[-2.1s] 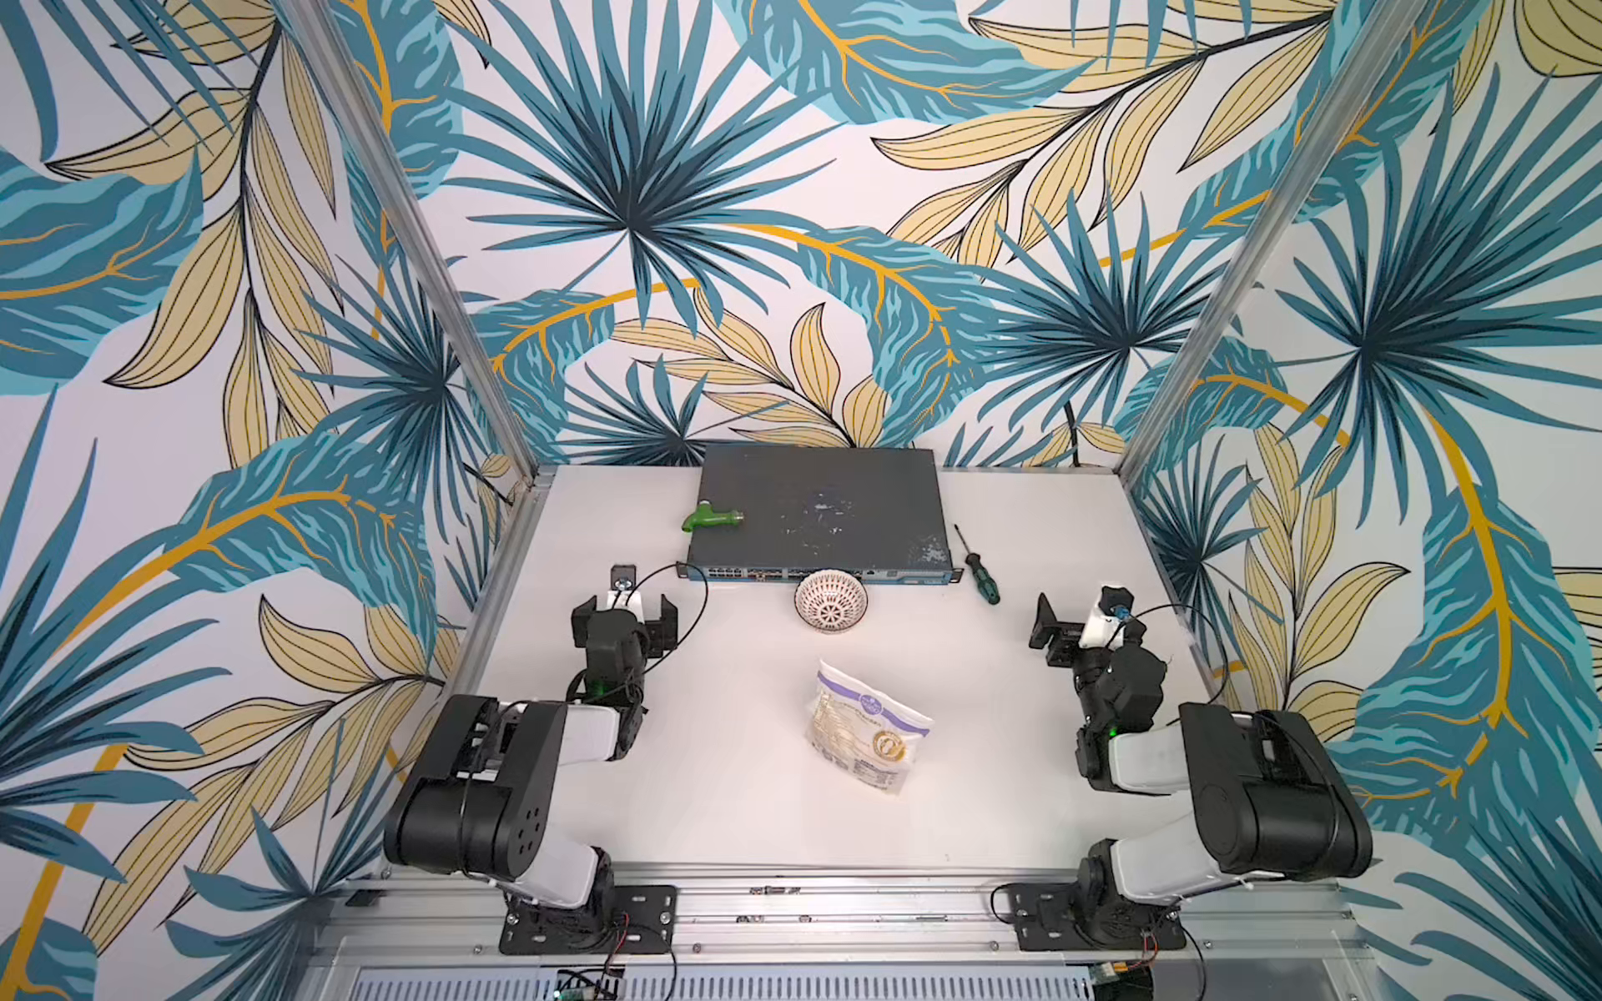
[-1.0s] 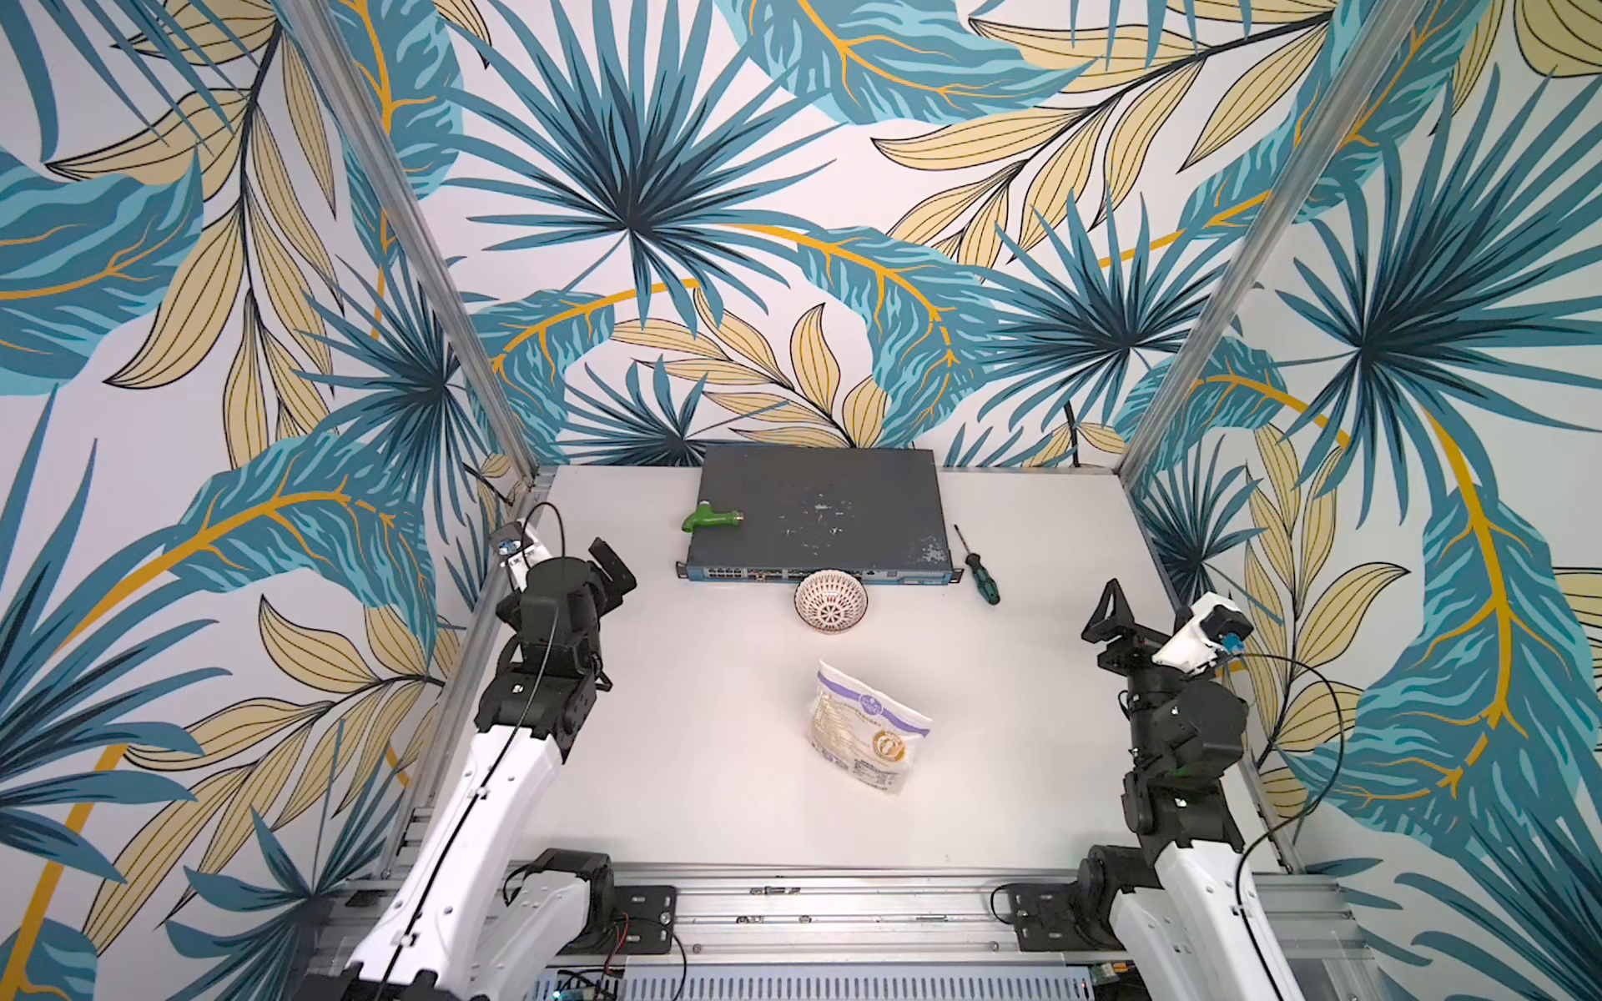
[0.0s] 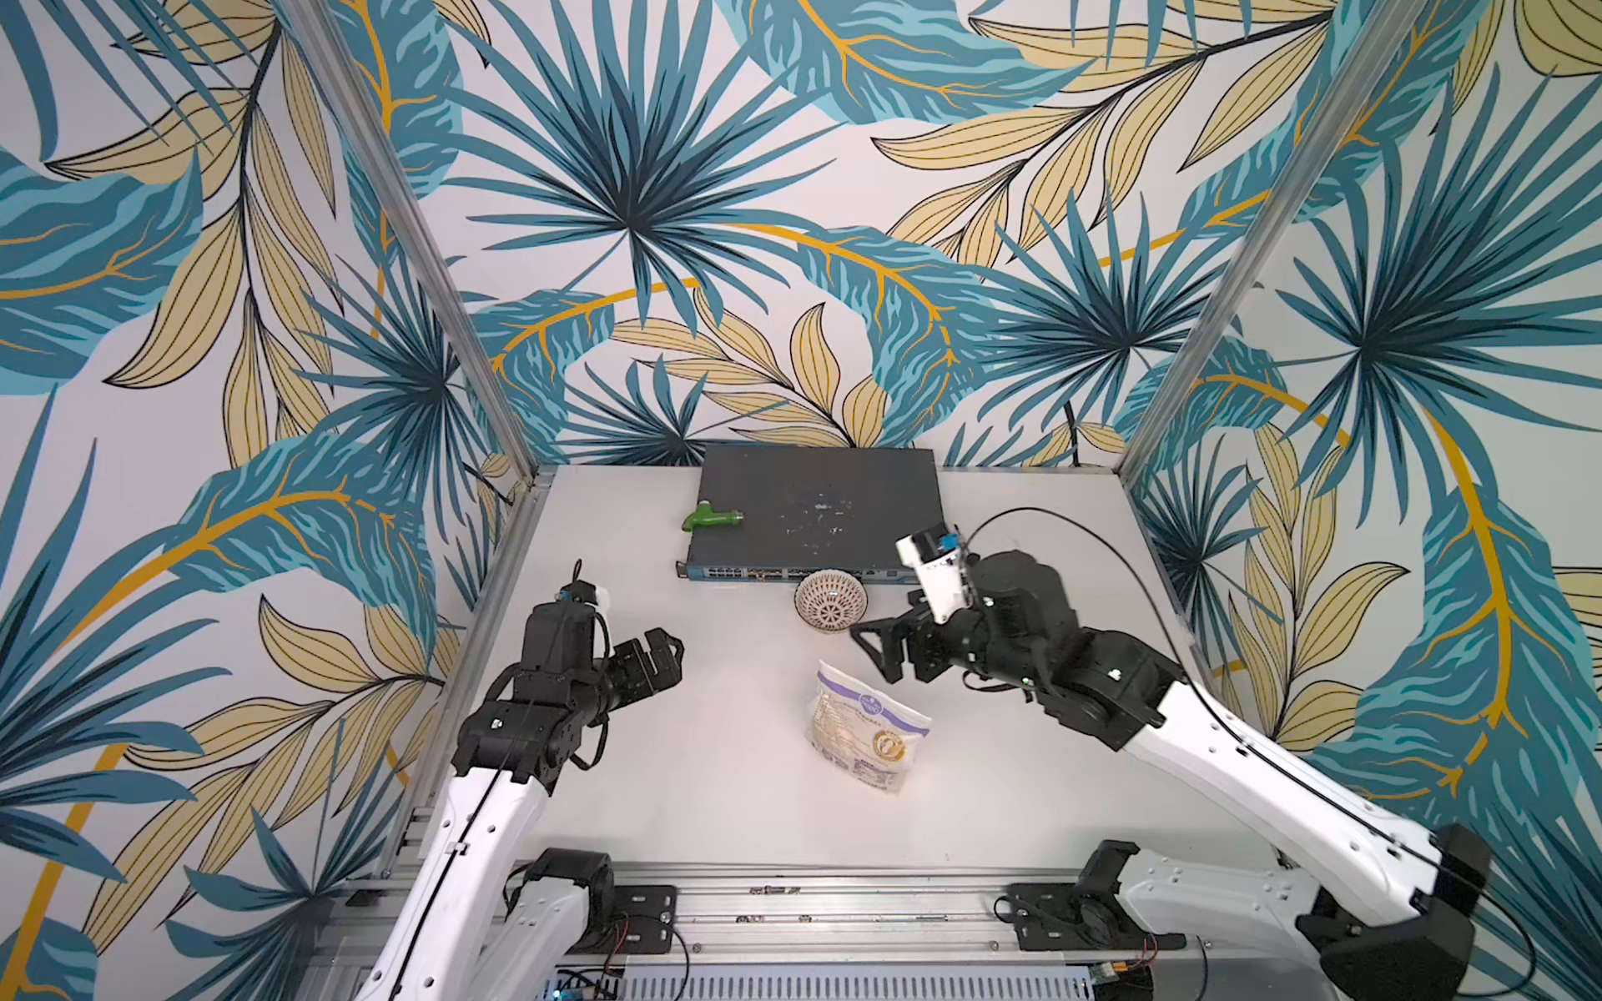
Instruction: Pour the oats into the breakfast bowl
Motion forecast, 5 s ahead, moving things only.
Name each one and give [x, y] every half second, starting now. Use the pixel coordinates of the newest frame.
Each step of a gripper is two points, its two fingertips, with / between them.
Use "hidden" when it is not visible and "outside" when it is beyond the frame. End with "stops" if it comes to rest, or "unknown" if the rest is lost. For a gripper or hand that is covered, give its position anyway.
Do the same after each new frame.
patterned white bowl: [831, 601] [831, 601] [831, 601] [831, 601] [831, 601] [831, 601] [831, 601] [813, 606] [726, 678] [721, 735] [736, 763]
bag of oats with purple stripe: [866, 728] [866, 724] [866, 723] [866, 723] [866, 723] [866, 723] [866, 723] [866, 723] [866, 723] [870, 718] [900, 702]
robot's left gripper: [621, 672]/[681, 647] [622, 681]/[681, 654] [663, 675]/[717, 648] [782, 598]/[812, 586] [790, 599]/[811, 591] [789, 600]/[806, 594] [798, 610]/[803, 609] [776, 611]/[780, 610] [682, 689]/[687, 688] [680, 774]/[684, 772] [694, 782]/[698, 779]
robot's right gripper: [852, 630]/[908, 598] [848, 689]/[884, 651] [878, 702]/[910, 671] [877, 707]/[916, 673] [880, 709]/[924, 666] [880, 712]/[925, 669] [879, 712]/[924, 670] [877, 709]/[925, 665] [874, 705]/[924, 661] [860, 705]/[897, 669] [894, 680]/[898, 678]

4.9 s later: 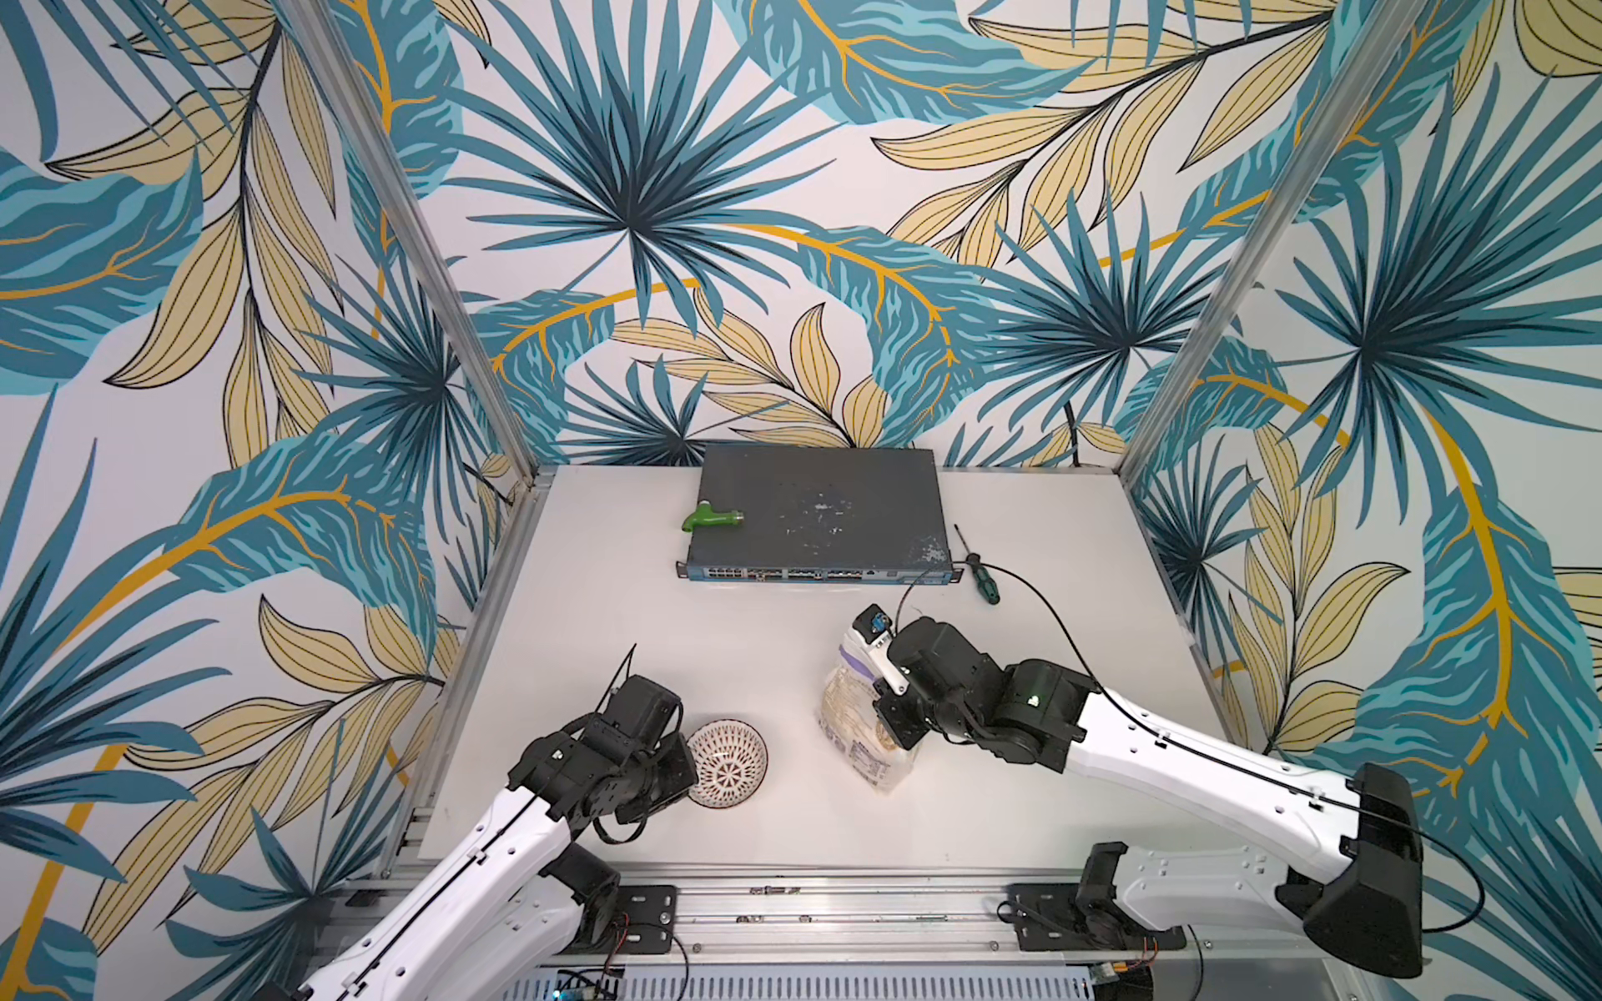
patterned white bowl: [723, 763] [769, 763] [831, 752] [845, 755] stops
bag of oats with purple stripe: [874, 713] [970, 672] [976, 668] [955, 689] [949, 698] stops
robot's left gripper: [687, 783]/[692, 780] [726, 778]/[730, 776] [792, 762]/[797, 760] [806, 767]/[811, 766] [795, 772]/[818, 767] [834, 666]/[861, 660] [933, 641]/[957, 637] [958, 661]/[977, 657] stops
robot's right gripper: [876, 687]/[880, 684] [978, 643]/[982, 642] [993, 644]/[997, 643] [968, 669]/[972, 669] [948, 657]/[969, 654] [1024, 616]/[1059, 621] [1024, 658]/[1057, 664] [1002, 667]/[1033, 671] [999, 667]/[1031, 672] [1019, 634]/[1051, 638] [1071, 562]/[1107, 573]

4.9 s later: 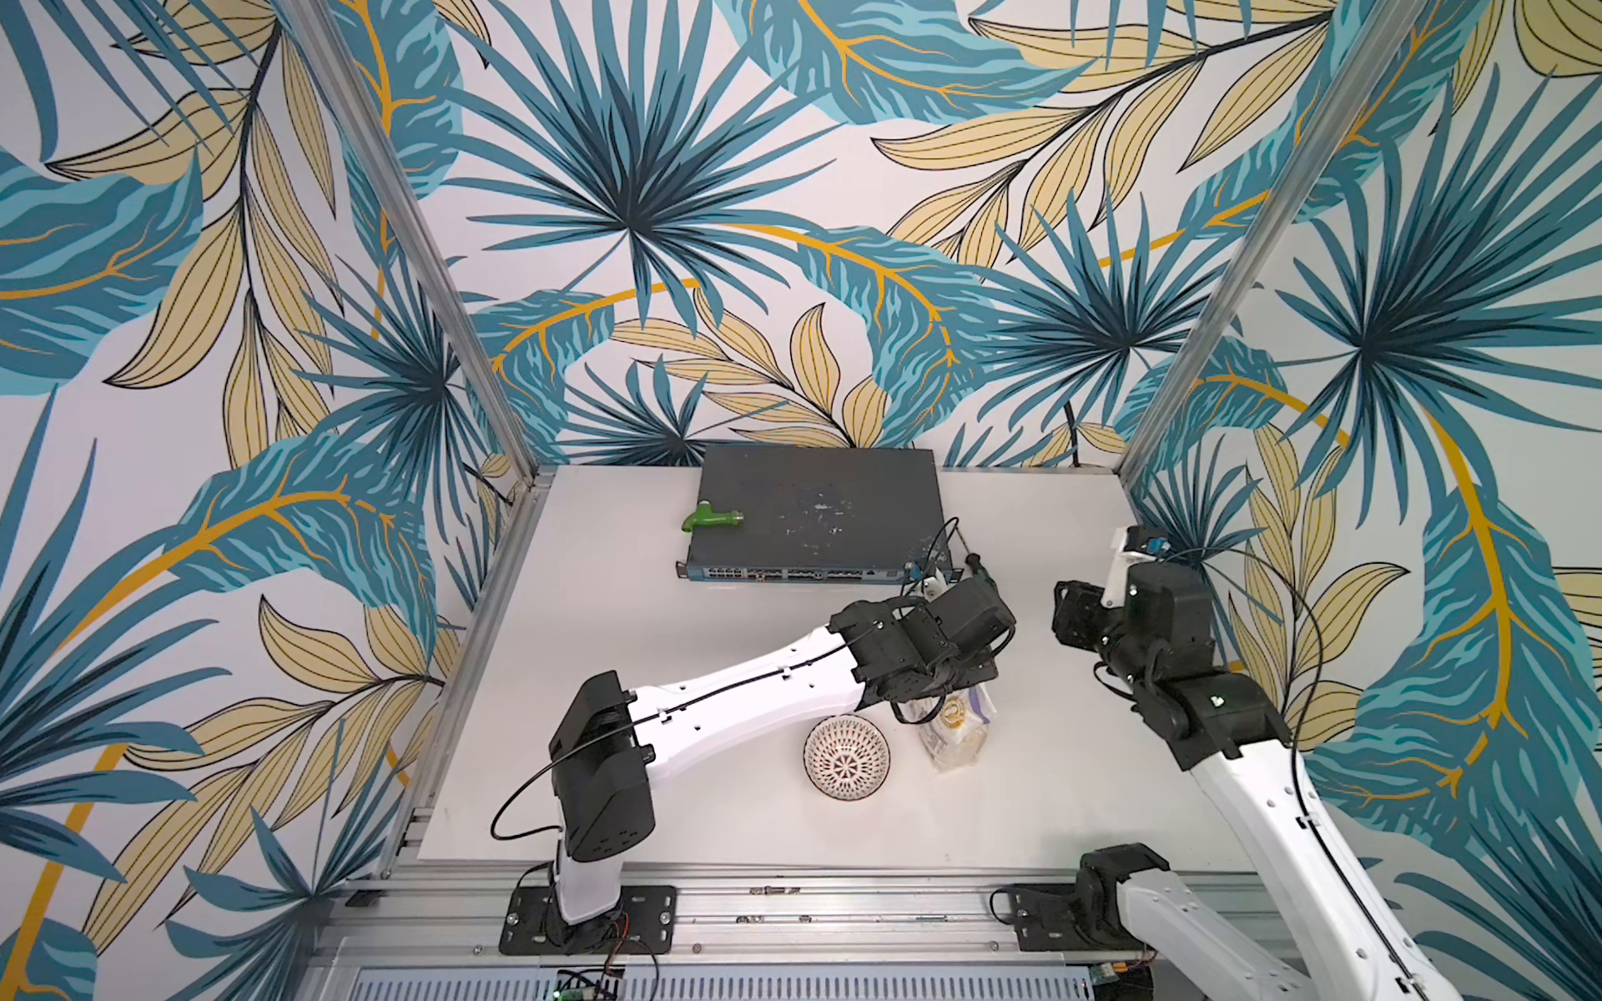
bag of oats with purple stripe: [949, 701] [949, 701] [949, 701] [949, 701] [949, 701] [958, 693] [969, 657] [959, 643] [945, 646] [940, 644] [928, 638]
robot's left gripper: [969, 663]/[971, 662] [970, 662]/[972, 662] [970, 663]/[972, 663] [970, 664]/[972, 663] [970, 664]/[972, 664] [957, 657]/[959, 656] [966, 602]/[968, 601] [954, 605]/[955, 604] [943, 599]/[944, 598] stops
robot's right gripper: [1057, 585]/[1094, 595] [1024, 613]/[1047, 616] [989, 661]/[1003, 663] [975, 659]/[984, 660] [976, 664]/[983, 665] [1016, 634]/[1019, 634] [1027, 601]/[1030, 601] [1008, 588]/[1011, 588] [990, 591]/[993, 591] [979, 607]/[1031, 602] [936, 662]/[987, 652]

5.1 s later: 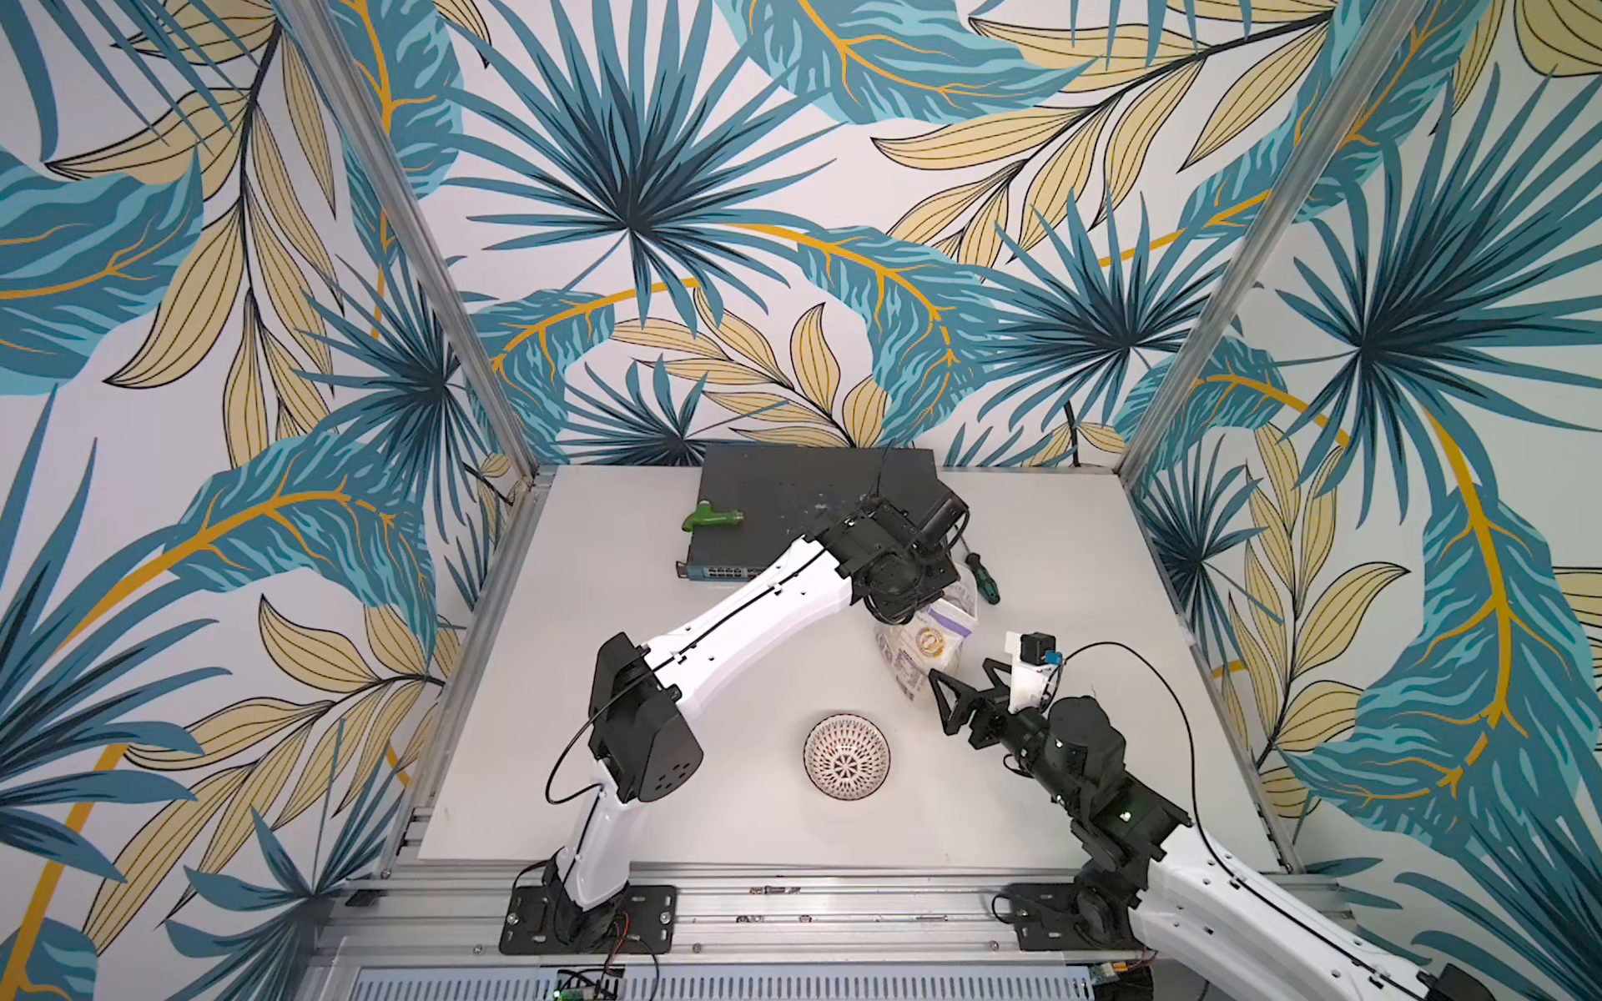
bag of oats with purple stripe: [924, 636] [924, 636] [924, 636] [924, 636] [924, 636] [922, 633] [921, 630] [919, 626] [919, 623] [922, 614] [930, 598]
robot's right gripper: [932, 673]/[984, 663] [925, 689]/[982, 680] [909, 701]/[968, 684] [911, 711]/[970, 695] [902, 708]/[960, 689] [902, 691]/[959, 673] [904, 682]/[962, 665] [896, 664]/[953, 647] [889, 659]/[944, 638] [909, 654]/[933, 645] [916, 640]/[941, 628]

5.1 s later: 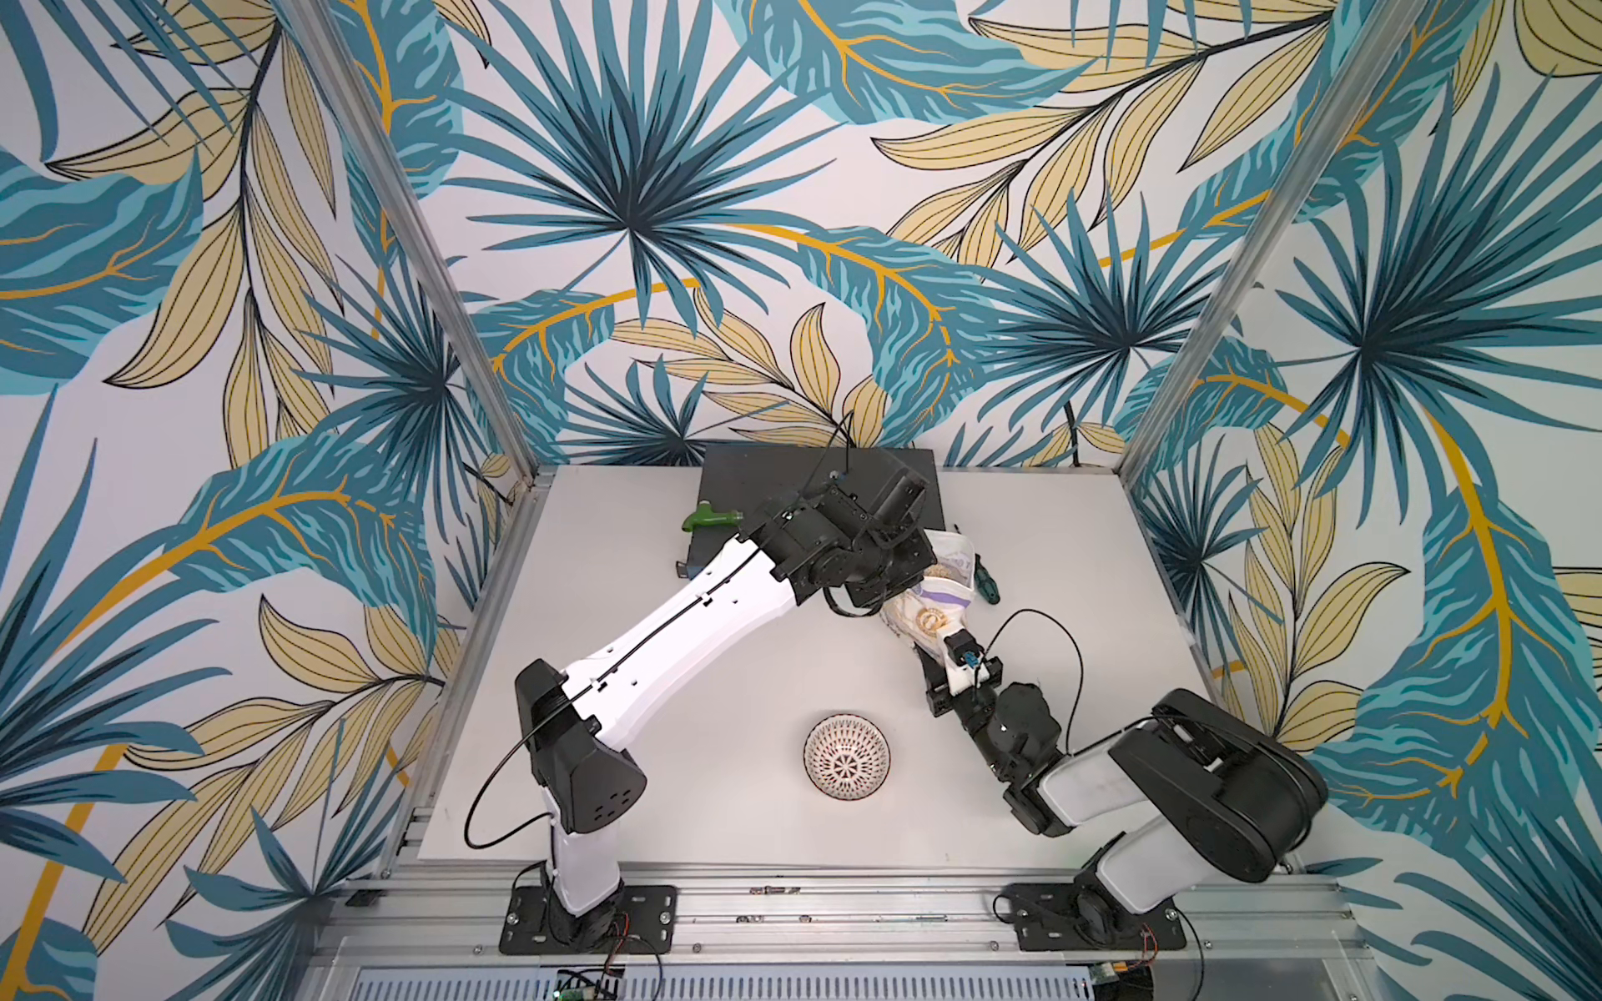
bag of oats with purple stripe: [931, 596] [925, 604] [918, 589] [915, 618] [912, 677] [919, 708] [929, 718] [929, 728] [940, 724] stops
robot's left gripper: [919, 570]/[920, 569] [910, 549]/[938, 534] [819, 535]/[865, 519] [763, 589]/[818, 584] [763, 637]/[815, 634] [798, 683]/[845, 671] [799, 701]/[841, 679] [816, 715]/[852, 686] [845, 732]/[872, 707] [839, 747]/[865, 721] [841, 749]/[867, 723]
robot's right gripper: [917, 638]/[943, 626] [920, 651]/[945, 636] [924, 643]/[947, 624] [944, 668]/[963, 643] [964, 726]/[973, 696] [983, 748]/[987, 717] [1000, 744]/[1000, 713] [996, 747]/[992, 716] [1004, 736]/[998, 707] [996, 725]/[988, 697] [996, 720]/[986, 695]

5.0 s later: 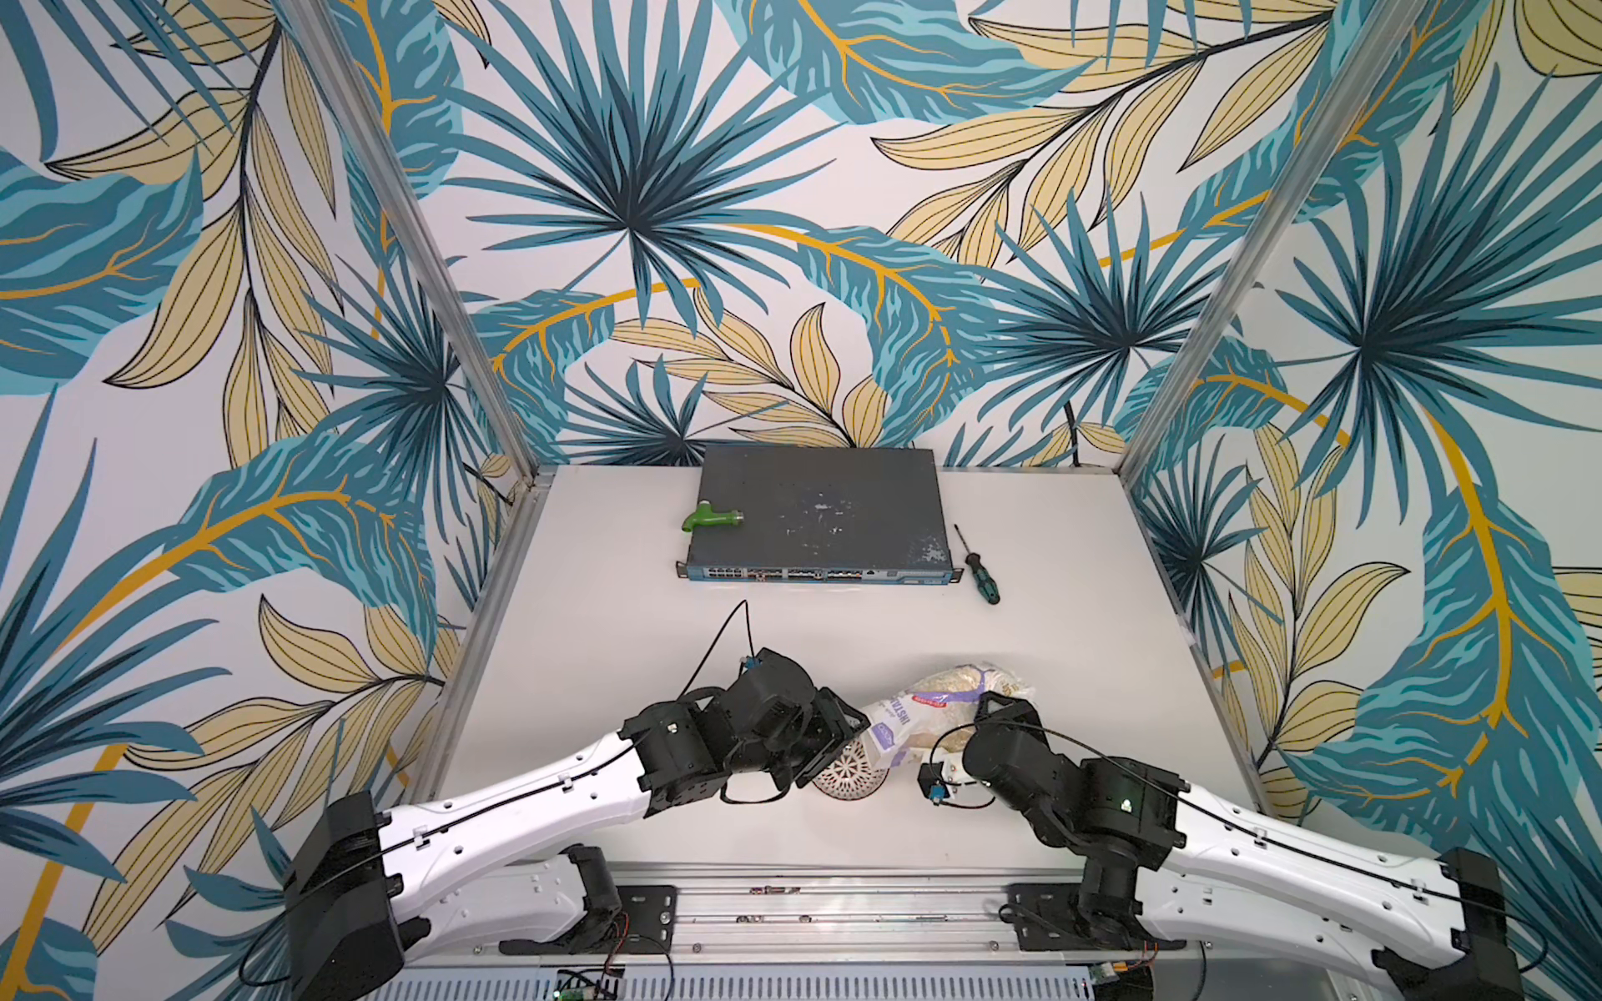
robot's right gripper: [996, 720]/[986, 694] [992, 718]/[981, 694] [989, 719]/[977, 696] [987, 715]/[974, 692] [983, 712]/[969, 692] [984, 712]/[969, 692] [982, 710]/[966, 691] [981, 705]/[964, 687] stops

